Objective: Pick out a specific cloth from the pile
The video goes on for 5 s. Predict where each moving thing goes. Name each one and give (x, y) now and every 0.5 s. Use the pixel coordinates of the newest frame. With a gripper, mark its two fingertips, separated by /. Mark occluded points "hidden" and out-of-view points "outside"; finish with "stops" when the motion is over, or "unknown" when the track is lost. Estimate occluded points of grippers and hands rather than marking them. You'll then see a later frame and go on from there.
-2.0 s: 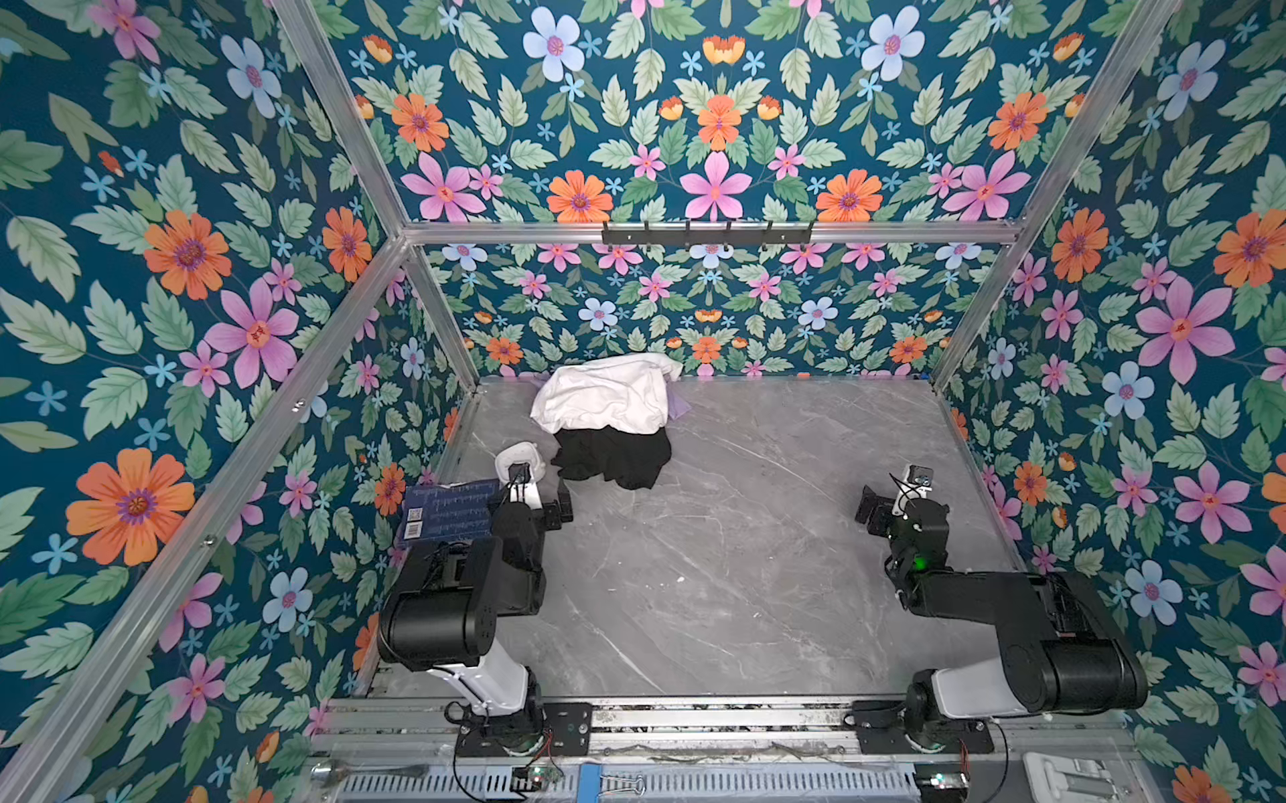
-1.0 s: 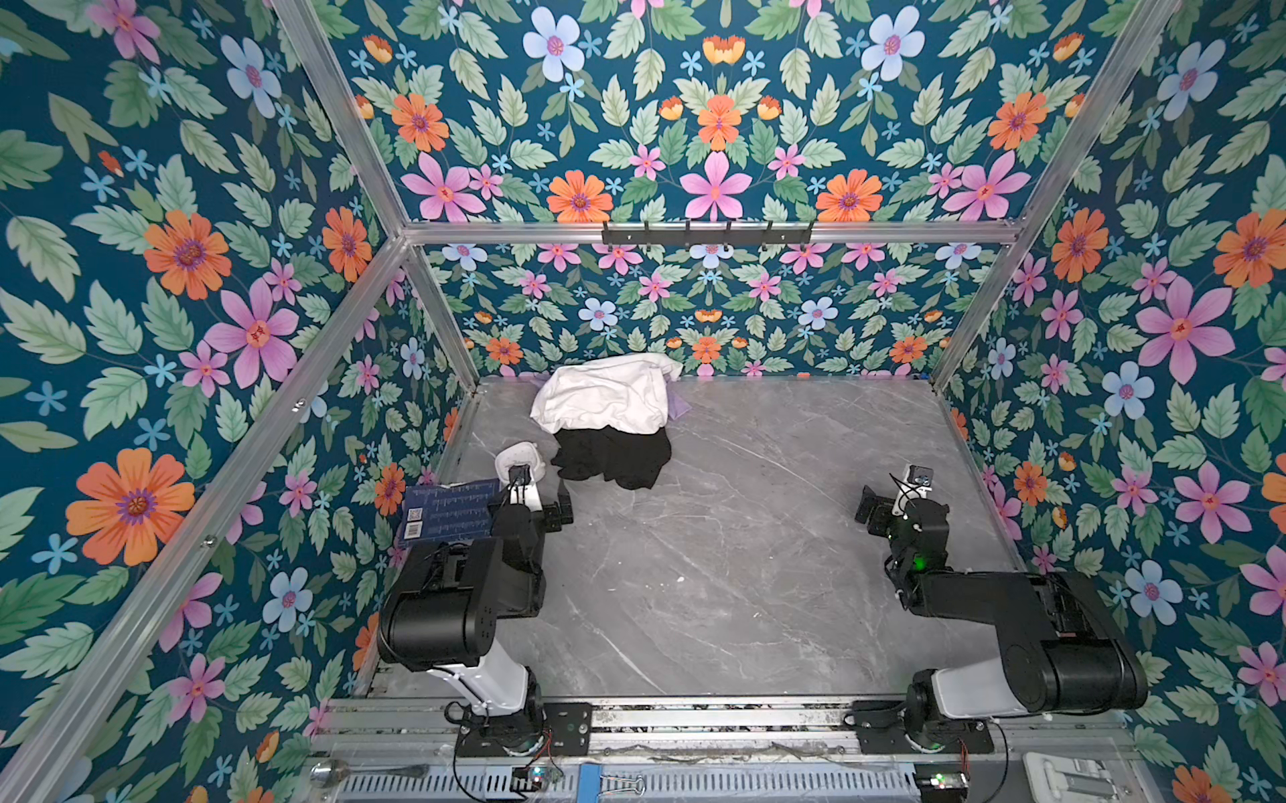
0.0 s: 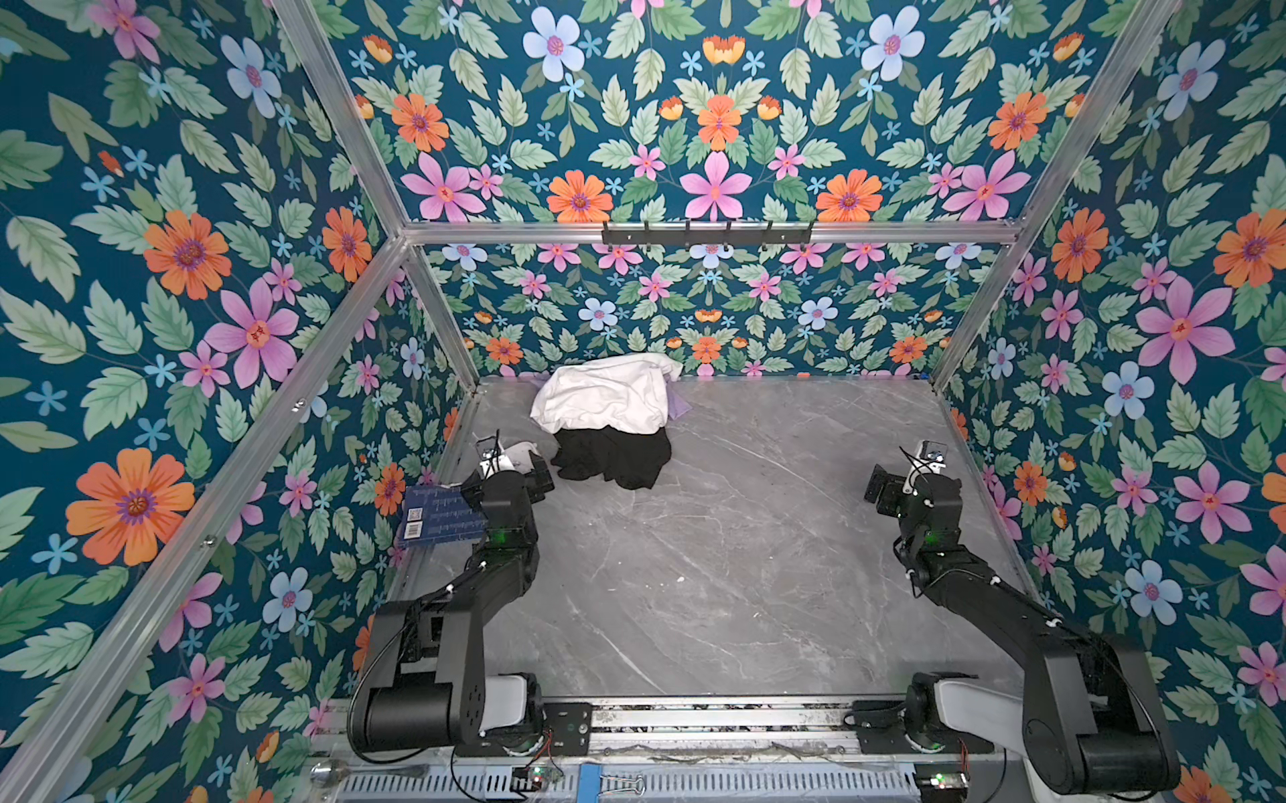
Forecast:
robot's left gripper: (478, 472)/(527, 455) (488, 470)/(533, 446) (531, 477)/(565, 453) (548, 466)/(577, 444) (563, 466)/(585, 448) (576, 465)/(592, 452) (576, 476)/(590, 464) (588, 467)/(592, 463) (592, 455)/(593, 453) (593, 437)/(594, 436) (600, 416)/(601, 415)
robot's right gripper: (876, 469)/(928, 480) (877, 468)/(924, 486) (812, 470)/(852, 486) (752, 465)/(787, 481) (703, 471)/(733, 489) (693, 471)/(722, 489) stops

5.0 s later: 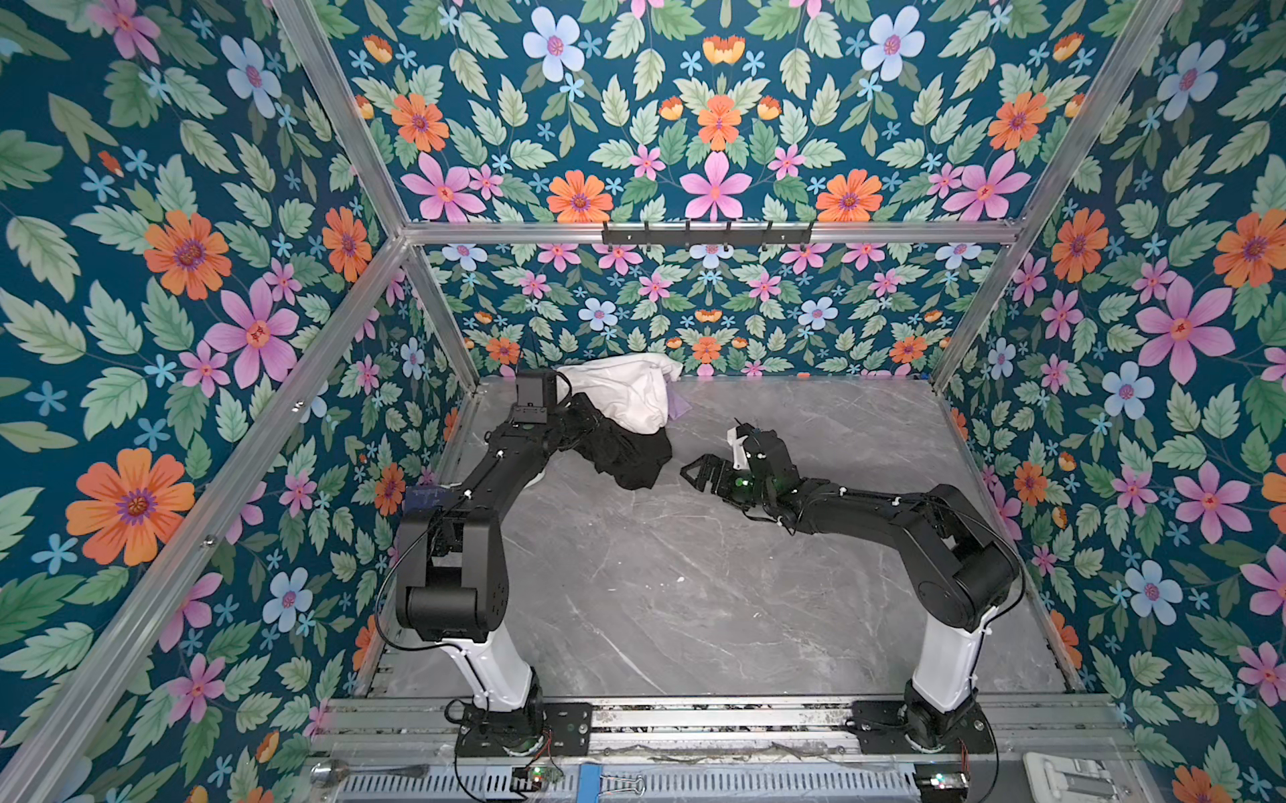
robot's left gripper: (600, 414)/(601, 413) (600, 410)/(600, 409) (601, 424)/(601, 424) (602, 428)/(602, 428) (602, 429)/(602, 428) (602, 426)/(602, 426) (601, 415)/(601, 415) (597, 402)/(597, 402) (594, 404)/(594, 404) (590, 397)/(590, 397) (584, 376)/(584, 376)
robot's right gripper: (682, 471)/(713, 486) (676, 466)/(706, 483) (664, 453)/(685, 476) (664, 449)/(672, 459) (665, 449)/(668, 453) (665, 444)/(666, 445) (663, 427)/(663, 428) (662, 416)/(662, 417) (661, 408)/(662, 409) (661, 404)/(662, 405) (657, 396)/(658, 398)

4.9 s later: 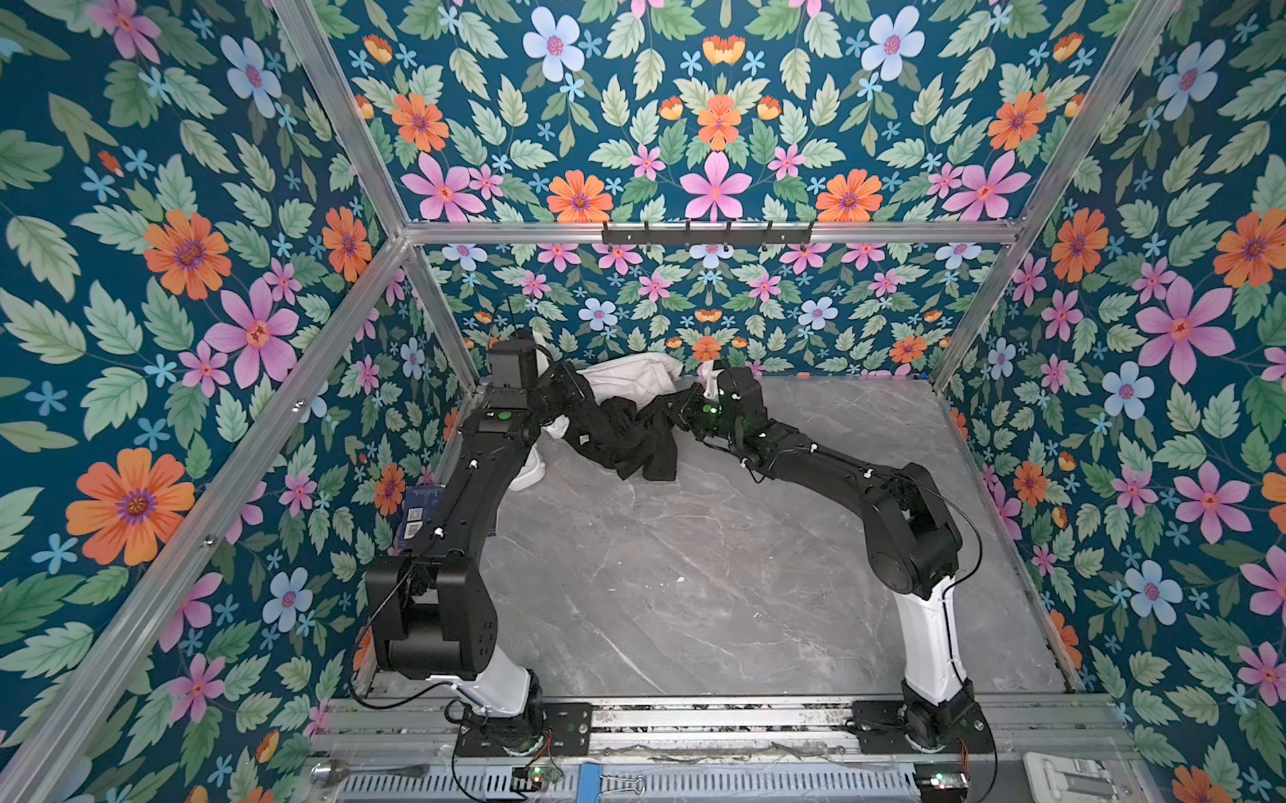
black cloth: (623, 432) (620, 427) (614, 423) (607, 425) (606, 430) (609, 430) (613, 438) (623, 453) (631, 480) (636, 487) (640, 488)
robot's left gripper: (585, 379)/(585, 379) (575, 366)/(575, 366) (563, 341)/(563, 341) (558, 327)/(558, 327) (555, 333)/(555, 333) (553, 336)/(553, 336) (549, 330)/(549, 330) (558, 353)/(558, 353) (581, 445)/(581, 445) (596, 478)/(603, 472) (581, 490)/(612, 469)
robot's right gripper: (658, 398)/(659, 399) (655, 393)/(655, 394) (651, 396)/(652, 397) (650, 394)/(651, 395) (651, 391)/(652, 392) (650, 376)/(651, 377) (652, 367)/(652, 368) (664, 386)/(664, 387) (678, 459)/(679, 460) (684, 486)/(698, 496) (669, 470)/(708, 475)

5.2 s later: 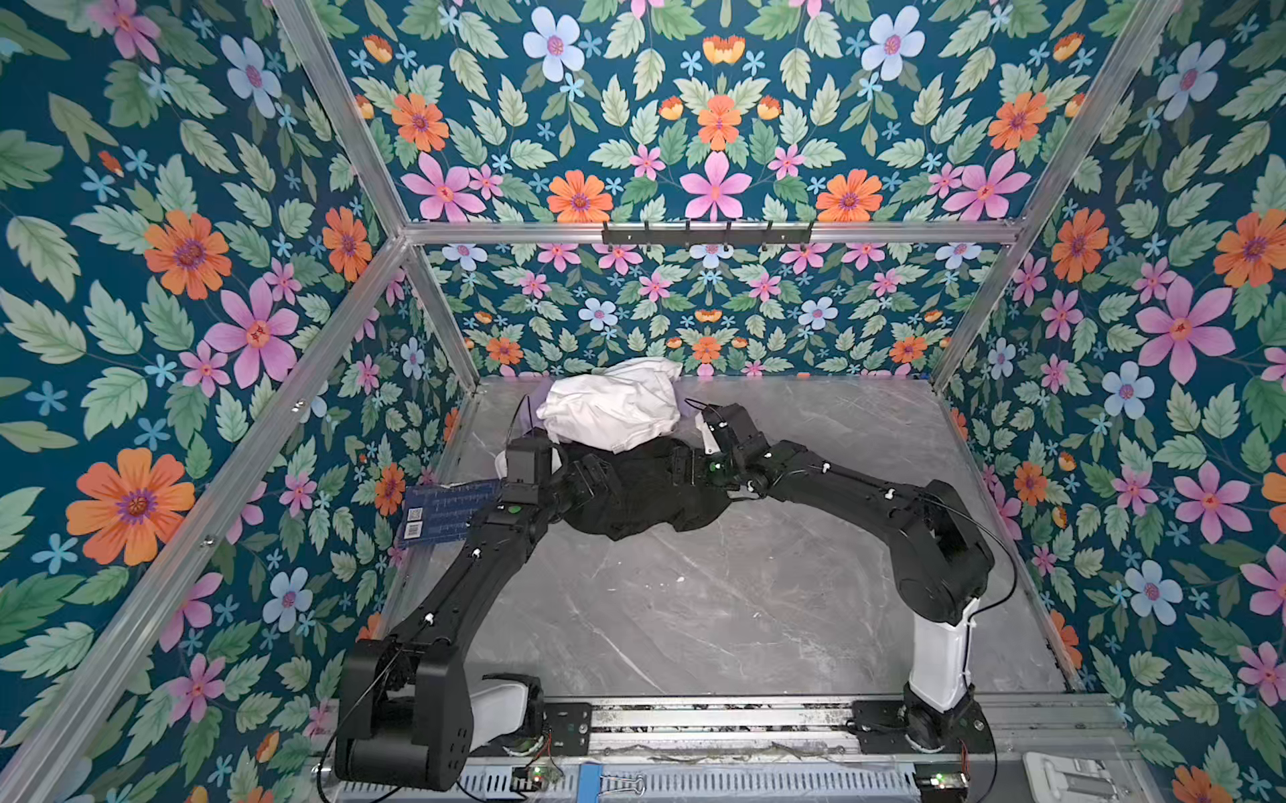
black cloth: (641, 488) (641, 488) (641, 488) (641, 488) (641, 490) (641, 490) (643, 491) (647, 488) (647, 476) (647, 448) (634, 414)
robot's left gripper: (575, 490)/(609, 469) (572, 492)/(607, 470) (579, 496)/(611, 475) (595, 505)/(617, 489) (607, 505)/(618, 497) (614, 503)/(615, 502) (616, 497)/(617, 496) (626, 497)/(628, 496) (632, 470)/(634, 469) (622, 423)/(624, 422) (596, 368)/(598, 367)
robot's right gripper: (663, 470)/(703, 474) (649, 471)/(688, 474) (645, 477)/(683, 480) (644, 485)/(676, 490) (647, 489)/(663, 492) (651, 491)/(654, 492) (655, 492)/(657, 492) (663, 492)/(665, 493) (660, 474)/(662, 475) (659, 432)/(661, 432) (649, 392)/(651, 392)

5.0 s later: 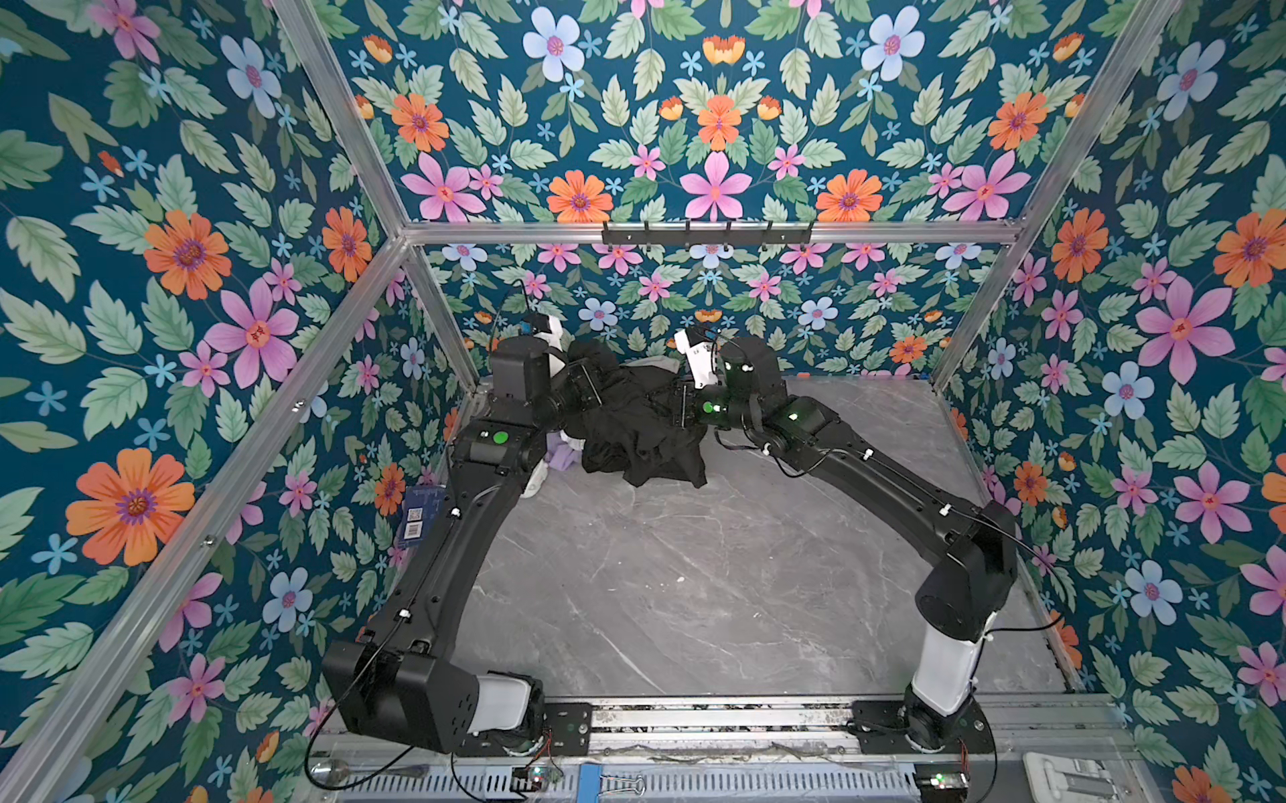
black cloth: (635, 416) (627, 385) (625, 369) (667, 377) (703, 454) (718, 527) (719, 562) stops
robot's left gripper: (598, 371)/(599, 370) (572, 323)/(574, 322) (570, 300)/(572, 299) (612, 313)/(614, 312) (648, 382)/(649, 381) (667, 473)/(668, 472) (662, 543)/(669, 541) (636, 552)/(678, 547) (610, 505)/(657, 509) (626, 525)/(653, 512) (629, 486)/(636, 460)
robot's right gripper: (649, 395)/(651, 395) (643, 354)/(646, 354) (648, 335)/(650, 334) (694, 344)/(697, 344) (728, 430)/(731, 429) (748, 507)/(751, 506) (760, 551)/(762, 551) (762, 558)/(802, 556) (830, 511)/(883, 510) (822, 513)/(870, 510) (792, 521)/(823, 507)

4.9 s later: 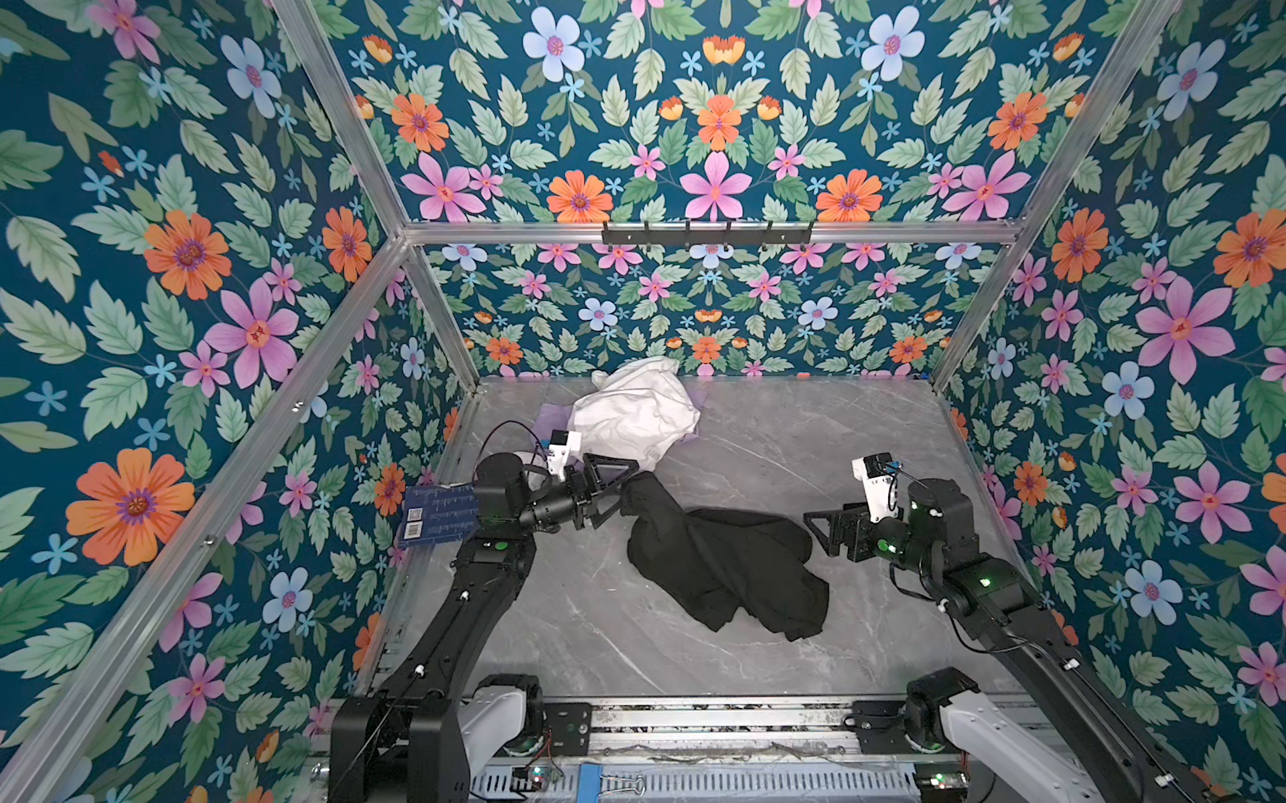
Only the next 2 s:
robot's left gripper: (631, 490)/(636, 465) (596, 495)/(629, 480) (519, 530)/(558, 525) (504, 494)/(552, 487) (506, 486)/(554, 480)
robot's right gripper: (803, 517)/(840, 509) (738, 532)/(766, 493) (845, 527)/(896, 523) (859, 496)/(909, 502) (862, 490)/(911, 498)

